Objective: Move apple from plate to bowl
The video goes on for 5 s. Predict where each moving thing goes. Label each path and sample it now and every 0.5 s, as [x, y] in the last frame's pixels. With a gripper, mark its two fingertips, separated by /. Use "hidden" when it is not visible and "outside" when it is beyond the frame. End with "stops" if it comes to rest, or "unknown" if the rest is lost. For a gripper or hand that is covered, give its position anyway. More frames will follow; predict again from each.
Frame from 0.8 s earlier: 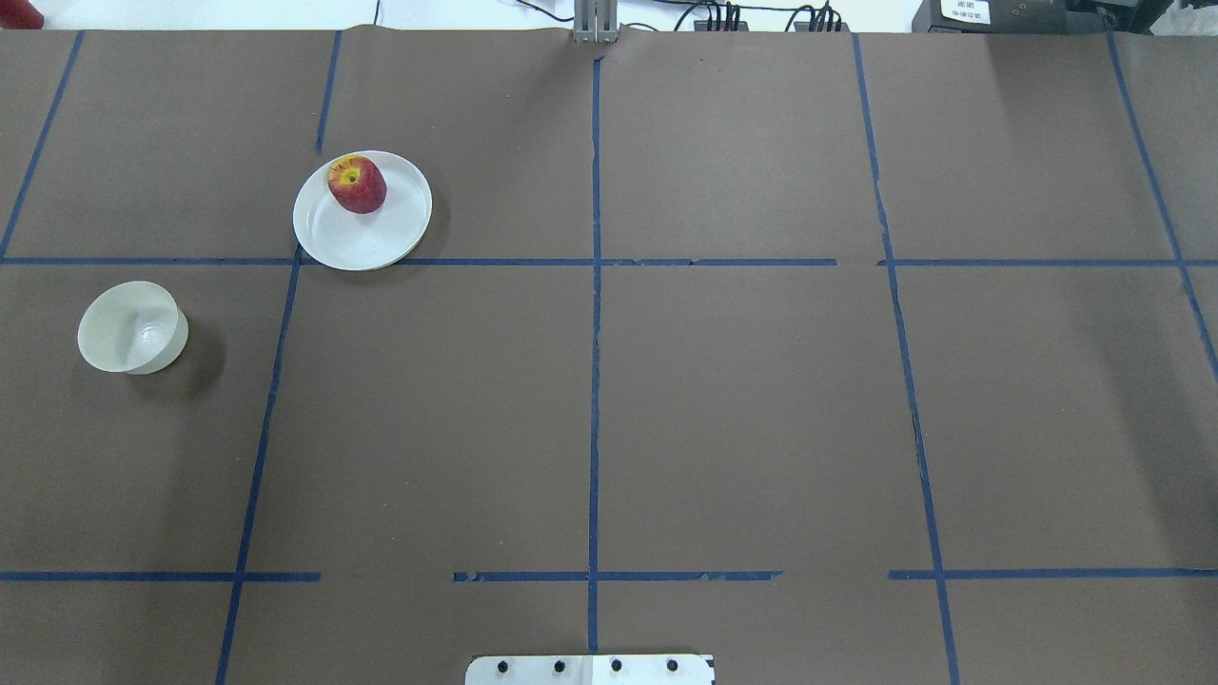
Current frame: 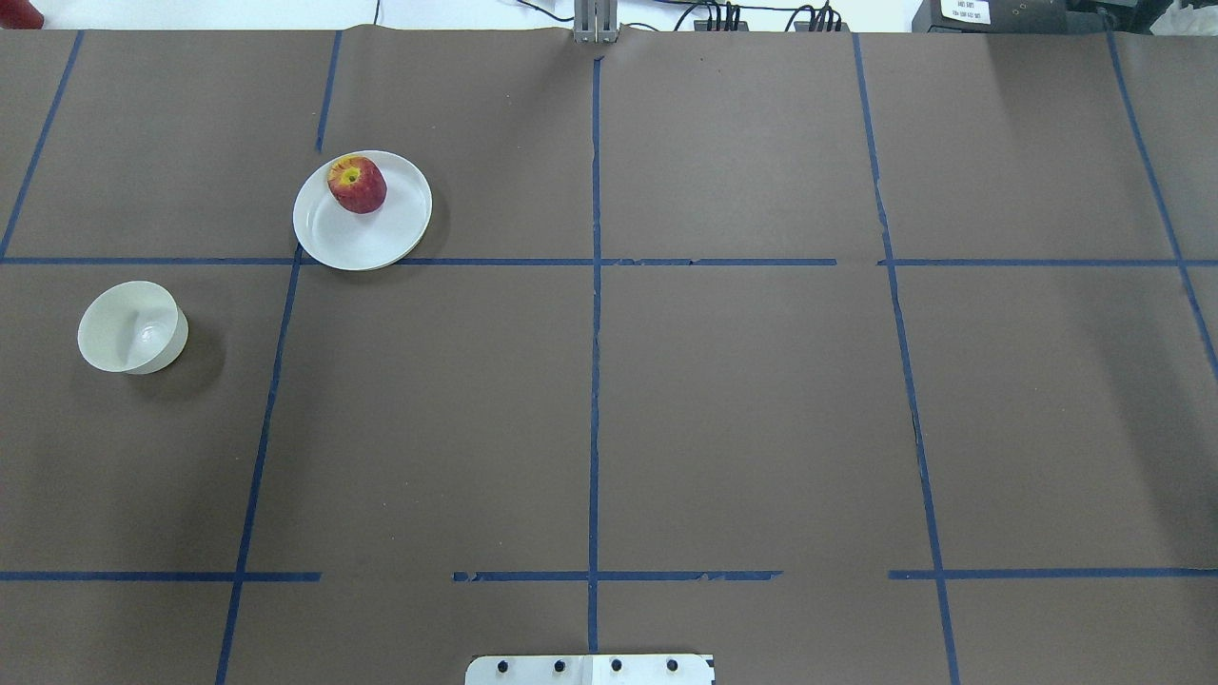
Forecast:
red apple: [356, 185] [356, 185] [356, 185] [356, 185] [356, 185] [356, 185] [356, 185] [356, 185] [356, 184] [351, 184] [213, 231]
robot's left gripper: outside outside [164, 266]/[241, 263] [270, 233]/[344, 226] [311, 203]/[379, 193] [315, 198]/[381, 189] [324, 191]/[388, 182] [326, 192]/[388, 182] [334, 192]/[387, 185] [294, 152]/[344, 145] [173, 200]/[227, 196]

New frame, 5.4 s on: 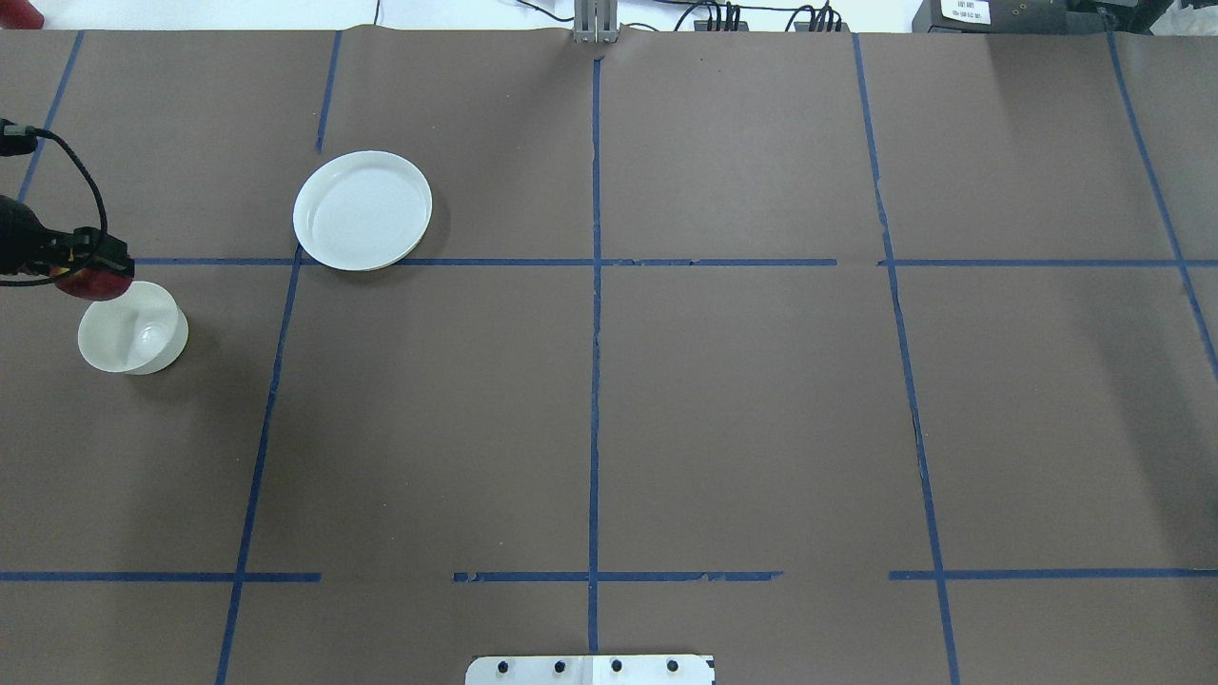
red apple: [93, 272] [110, 285] [128, 299] [145, 312] stops
robot's left gripper: [78, 269]/[133, 267] [94, 314]/[147, 310] [85, 320]/[152, 316] [82, 304]/[153, 305] outside/[48, 252] outside outside outside outside stops

